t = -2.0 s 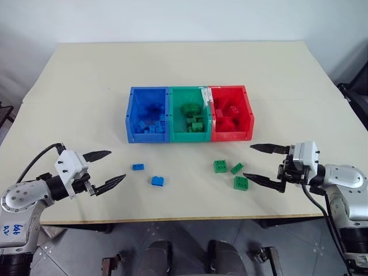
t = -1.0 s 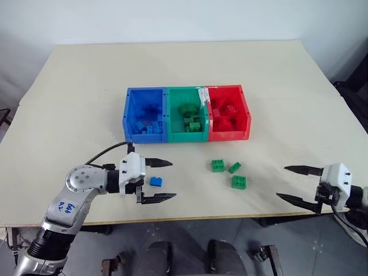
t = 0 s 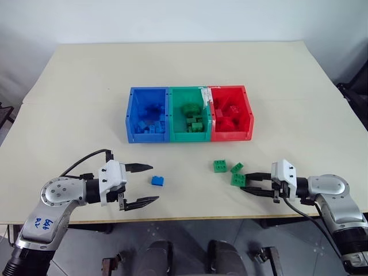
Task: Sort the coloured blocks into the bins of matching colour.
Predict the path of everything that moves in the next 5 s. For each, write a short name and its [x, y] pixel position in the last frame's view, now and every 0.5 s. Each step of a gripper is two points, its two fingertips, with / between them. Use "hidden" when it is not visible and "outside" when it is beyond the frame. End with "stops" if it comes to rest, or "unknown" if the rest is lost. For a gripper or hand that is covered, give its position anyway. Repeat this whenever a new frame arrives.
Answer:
square green block: [238, 180] [206, 114] [180, 115] [181, 116] [178, 116] stops
narrow green block: [237, 168] [234, 167] [233, 167] [236, 168] [233, 167] [235, 167] [229, 170] [212, 125] [183, 109] [197, 119] [194, 119]
square green block: [220, 166] [217, 166] [217, 166] [219, 166] [217, 166] [218, 166] [213, 166] stops
left gripper: [154, 167]/[159, 197] [122, 155]/[138, 178] [117, 154]/[136, 175] [144, 155]/[155, 182] [167, 157]/[173, 185] [156, 164]/[163, 191] [148, 163]/[158, 191] [126, 155]/[142, 178] [110, 150]/[132, 170] [131, 151]/[147, 175] [166, 155]/[172, 183]
right gripper: [244, 175]/[240, 188] [214, 113]/[206, 123] [201, 101]/[185, 116] [248, 140]/[239, 167] [274, 160]/[264, 185] [233, 159]/[232, 179] [234, 167]/[232, 174] [217, 126]/[213, 132] [190, 96]/[182, 104] [220, 124]/[211, 148] [283, 167]/[273, 191]

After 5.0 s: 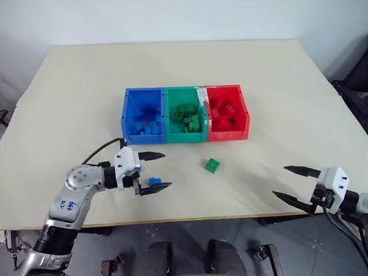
square green block: [212, 166] [213, 165] [214, 165] [210, 151] [186, 107] [175, 124] [174, 124] [175, 124] [176, 124] [179, 123] [180, 123]
large blue block: [155, 182] [155, 182] [156, 182] [154, 182] [152, 183] [153, 183] [152, 184] [152, 184] [151, 174] [150, 148] [145, 115]
left gripper: [166, 155]/[172, 183] [153, 156]/[162, 183] [141, 158]/[152, 184] [135, 155]/[148, 179] [109, 156]/[130, 175] [103, 159]/[124, 178] [100, 166]/[114, 190] [132, 171]/[137, 199] [152, 163]/[153, 185] [148, 144]/[151, 156] [134, 114]/[144, 125]
right gripper: [283, 167]/[273, 191] [254, 164]/[245, 182] [226, 160]/[218, 173] [212, 146]/[204, 155] [190, 101]/[180, 113] [197, 120]/[192, 146] [230, 157]/[231, 186] [237, 162]/[237, 193] [240, 157]/[236, 188] [248, 143]/[237, 172] [250, 137]/[236, 166]

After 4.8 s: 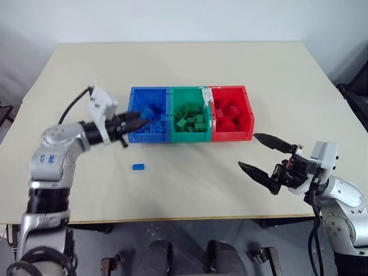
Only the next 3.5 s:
narrow blue block: [138, 167] [134, 169] [133, 169] [135, 168] [136, 168] [141, 166] [148, 128] [151, 108]
left gripper: [142, 113]/[148, 121] [123, 116]/[137, 131] [96, 136]/[113, 156] [91, 161]/[104, 183] [131, 157]/[138, 175] [141, 161]/[144, 169] [147, 127]/[150, 132] [146, 106]/[154, 111]
right gripper: [253, 135]/[238, 162] [245, 141]/[234, 171] [234, 151]/[229, 181] [226, 159]/[226, 190] [229, 161]/[229, 192] [236, 154]/[231, 183] [248, 139]/[236, 165] [254, 131]/[238, 156]

